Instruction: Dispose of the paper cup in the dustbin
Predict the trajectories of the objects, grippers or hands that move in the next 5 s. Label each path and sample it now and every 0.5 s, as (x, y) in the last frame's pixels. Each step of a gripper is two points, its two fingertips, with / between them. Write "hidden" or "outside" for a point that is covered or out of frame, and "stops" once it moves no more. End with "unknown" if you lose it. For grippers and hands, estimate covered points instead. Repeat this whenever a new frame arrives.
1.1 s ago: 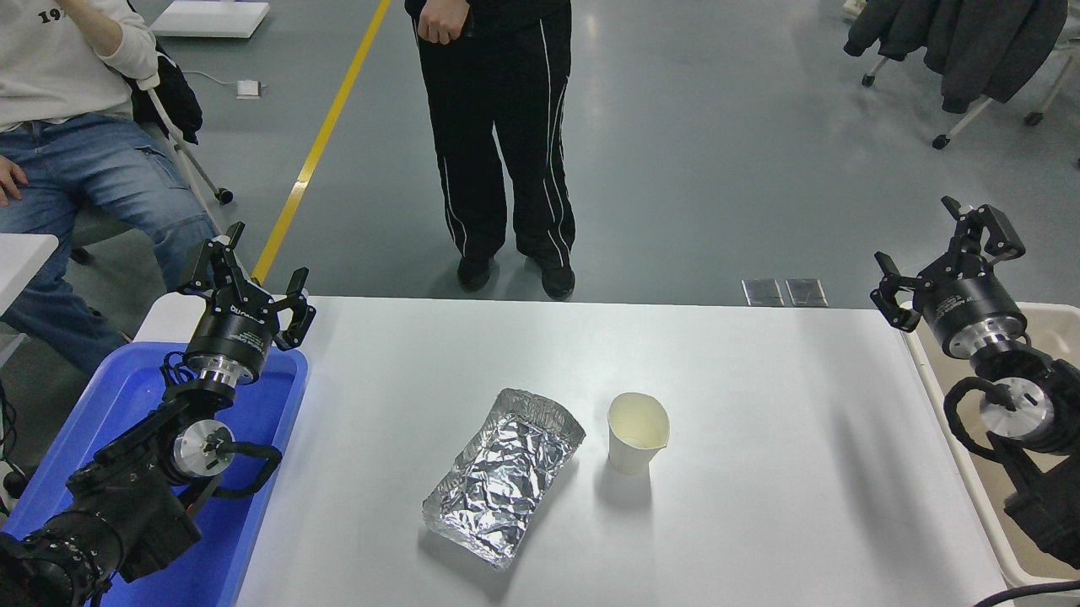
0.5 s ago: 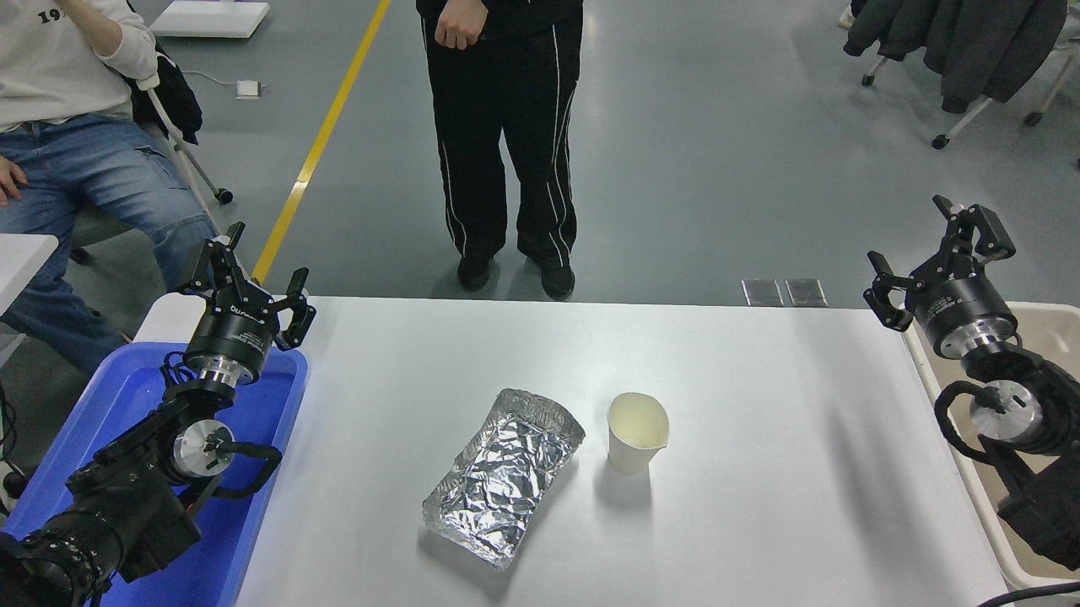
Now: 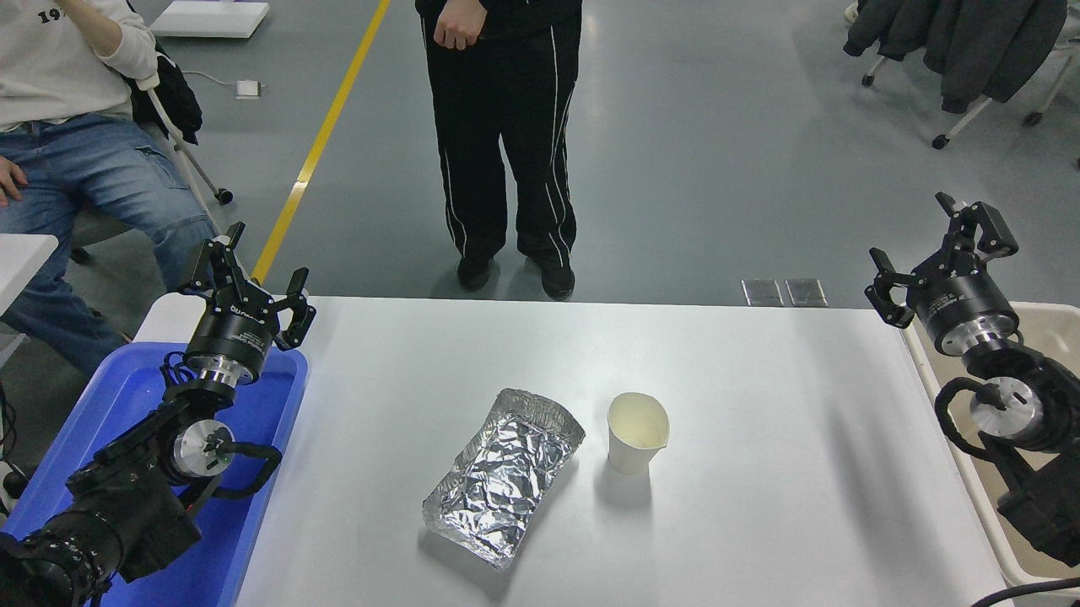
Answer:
white paper cup: (638, 432) (638, 432) (638, 432) (638, 432) (638, 432) (638, 432) (638, 432) (638, 432) (640, 431) (649, 426) (646, 401)
right gripper: (872, 250)/(940, 194) (874, 251)/(941, 195) (857, 250)/(916, 190) (751, 216)/(751, 153) (623, 239)/(633, 226) (609, 345)/(611, 336) (622, 393)/(626, 390) (631, 411)/(638, 414) (642, 416)/(651, 422) (664, 414)/(671, 427) (659, 390)/(669, 400)

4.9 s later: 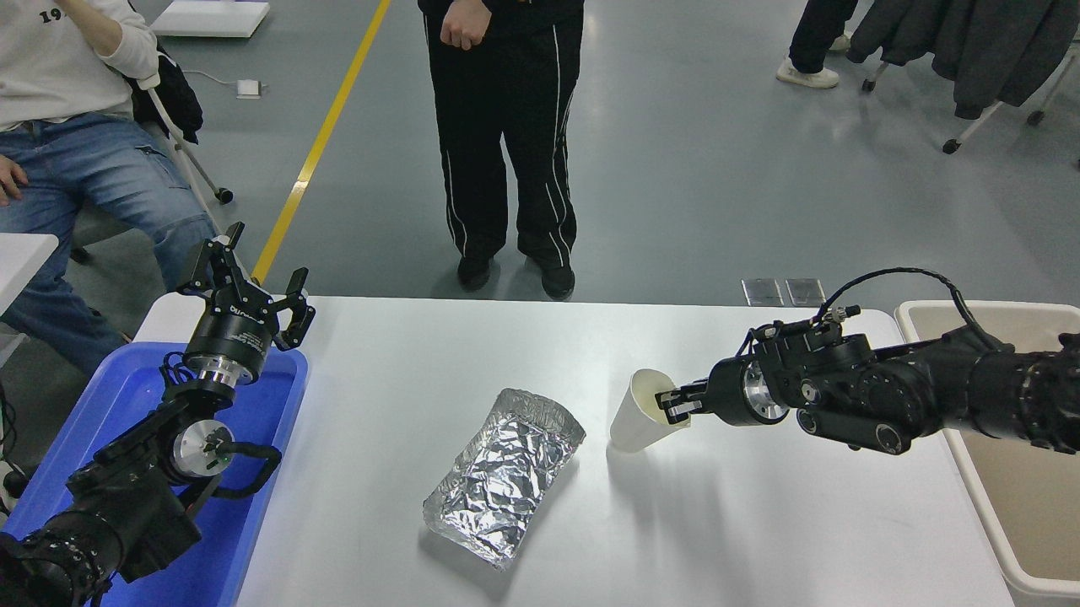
white paper cup: (646, 411) (650, 343) (688, 239) (834, 157) (1026, 145) hidden (1057, 401) (1000, 457) hidden hidden hidden
right gripper: (660, 400)/(668, 411) (667, 336)/(678, 342) (725, 244)/(727, 239) (886, 180)/(877, 164) (1070, 175)/(1060, 160) outside outside (1066, 393)/(1078, 388) (1051, 327)/(1072, 322) (1037, 213)/(1068, 173) (991, 192)/(1043, 117)

